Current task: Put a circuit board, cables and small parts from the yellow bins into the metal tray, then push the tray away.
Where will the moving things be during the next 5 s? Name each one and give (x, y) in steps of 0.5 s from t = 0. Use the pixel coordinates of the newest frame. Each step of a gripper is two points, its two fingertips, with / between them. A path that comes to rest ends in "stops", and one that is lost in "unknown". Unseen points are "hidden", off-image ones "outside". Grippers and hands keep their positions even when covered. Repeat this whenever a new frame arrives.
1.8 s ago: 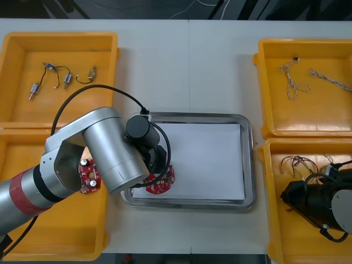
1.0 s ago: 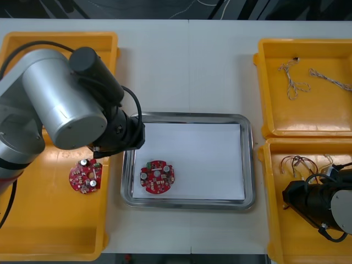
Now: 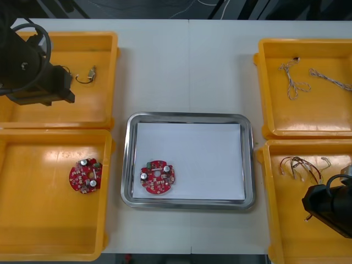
red, black and yellow wire harness: (311, 190) (315, 193) (319, 195) (321, 197) (317, 199) (313, 201) stops
left gripper: (48, 104)/(73, 102) (34, 98)/(58, 96) (20, 91)/(44, 91) (10, 86)/(32, 87) (13, 84)/(31, 86) (16, 83)/(31, 86) (22, 86)/(36, 89) (27, 88)/(41, 92) (30, 88)/(43, 93) stops
right gripper: (306, 210)/(309, 205) (316, 218)/(319, 213) (327, 227)/(329, 222) (334, 234)/(337, 229) (332, 235)/(334, 230) (329, 233)/(332, 228) (328, 216)/(331, 211) (327, 199)/(329, 195) (325, 195)/(327, 191) (322, 199)/(324, 195) (320, 203)/(321, 200)

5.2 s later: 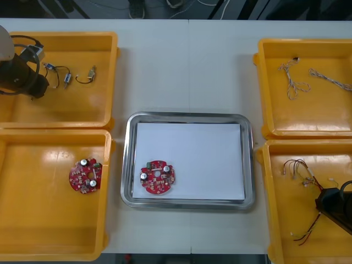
red, black and yellow wire harness: (313, 201) (316, 201) (328, 199) (340, 194) (343, 190) (346, 185) (348, 182) (349, 177) (344, 172) (331, 165) (318, 158)
red, black and yellow wire harness: (306, 180) (308, 178) (313, 174) (320, 170) (321, 167) (322, 164) (321, 165) (309, 164) (295, 160) stops
small solenoid with black lead: (37, 87) (38, 89) (34, 82) (33, 72) (41, 72) (51, 72) (70, 73) (82, 74) stops
left gripper: (34, 87)/(41, 91) (34, 89)/(42, 92) (30, 83)/(38, 87) (27, 73)/(35, 78) (35, 74)/(43, 78) (45, 74)/(53, 78) (64, 75)/(73, 78) (76, 77)/(85, 79) stops
right gripper: (318, 205)/(320, 201) (319, 205)/(321, 201) (335, 200)/(337, 197) (349, 190)/(350, 186) outside outside outside outside outside outside (323, 150)/(323, 145)

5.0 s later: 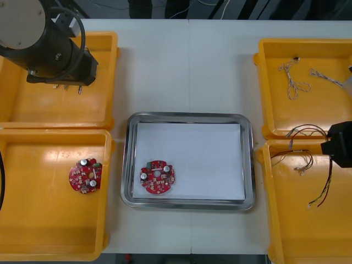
red, black and yellow wire harness: (318, 158) (300, 156) (257, 161) (235, 170) (225, 179) (219, 183) (212, 183) stops
small solenoid with black lead: (84, 74) (84, 74) (84, 74) (83, 74) (83, 74) (83, 74) (83, 74) (83, 74) (83, 74) (86, 75) (103, 80)
left gripper: (78, 77)/(87, 79) (78, 77)/(87, 79) (78, 77)/(87, 79) (77, 77)/(86, 79) (77, 76)/(86, 79) (77, 76)/(86, 79) (77, 76)/(86, 79) (77, 76)/(86, 79) (77, 76)/(86, 79) (81, 78)/(90, 80) (98, 83)/(106, 85)
right gripper: (323, 150)/(323, 145) (298, 150)/(296, 145) (254, 159)/(252, 154) (232, 167)/(232, 163) (222, 176)/(222, 172) (215, 179)/(216, 175) (208, 177)/(211, 170) (209, 174)/(214, 162) (210, 171)/(217, 155) (260, 143)/(253, 125) (324, 110)/(307, 95)

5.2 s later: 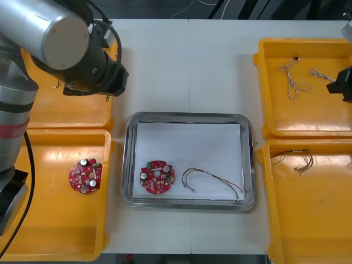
red, black and yellow wire harness: (212, 182) (212, 182) (212, 182) (212, 182) (212, 181) (212, 179) (211, 174) stops
small solenoid with black lead: (112, 83) hidden hidden hidden hidden hidden hidden hidden hidden hidden (146, 130)
left gripper: (107, 86)/(115, 88) (130, 108)/(138, 111) (140, 122)/(147, 127) (142, 128)/(149, 133) (143, 129)/(149, 134) (142, 129)/(150, 135) (138, 127)/(153, 135) (133, 121)/(150, 129) (117, 112)/(136, 117) (101, 103)/(122, 106) (81, 93)/(105, 93)
right gripper: (345, 101)/(328, 87) (351, 93)/(338, 82) (351, 89)/(338, 80) (342, 76)/(331, 71) (334, 70)/(325, 65) (327, 71)/(321, 65) (317, 73)/(314, 66) (309, 75)/(305, 67) (309, 77)/(306, 70) (310, 79)/(307, 72) (311, 81)/(307, 75)

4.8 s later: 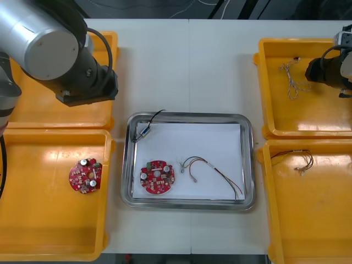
twisted white cable bundle: hidden hidden hidden hidden (342, 90) (339, 93) (337, 92) (333, 97) (321, 100) (318, 103) (317, 104)
left gripper: (91, 98)/(114, 98) (69, 85)/(93, 85) (54, 73)/(78, 73) (40, 71)/(64, 70) (37, 69)/(59, 69) (34, 68)/(56, 68) (35, 70)/(57, 70) (47, 75)/(68, 75) (51, 79)/(70, 80) (55, 78)/(74, 80) (58, 78)/(75, 79)
right gripper: (311, 80)/(307, 74) (312, 81)/(308, 76) (314, 82)/(310, 77) (320, 86)/(317, 81) (327, 90)/(324, 84) (332, 92)/(329, 85) (338, 88)/(335, 79) (334, 94)/(329, 83) (318, 97)/(310, 88) (325, 100)/(308, 92) (333, 99)/(312, 90)

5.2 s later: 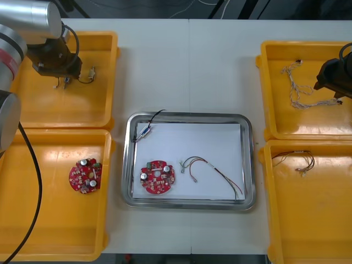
small solenoid with black lead: (67, 78) (67, 78) (67, 78) (67, 77) (67, 77) (60, 68) (61, 67) (67, 71) (74, 75) (83, 74) (93, 74)
twisted white cable bundle: (317, 104) (317, 104) (317, 104) (317, 104) (317, 104) (317, 104) (316, 101) (315, 98) (315, 94) (317, 90) (320, 87)
left gripper: (58, 78)/(76, 79) (61, 78)/(74, 80) (64, 79)/(72, 81) (63, 78)/(71, 81) (63, 78)/(71, 80) (56, 68)/(64, 71) (57, 67)/(65, 70) (63, 72)/(71, 75) (70, 75)/(78, 79) (79, 75)/(88, 78) (89, 75)/(97, 78)
right gripper: (337, 97)/(316, 88) (332, 98)/(314, 85) (327, 99)/(313, 84) (324, 103)/(311, 88) (321, 107)/(310, 92) (318, 110)/(308, 94) (317, 107)/(309, 95) (317, 101)/(312, 94) (317, 96)/(315, 92) (321, 89)/(318, 85) (324, 83)/(321, 79)

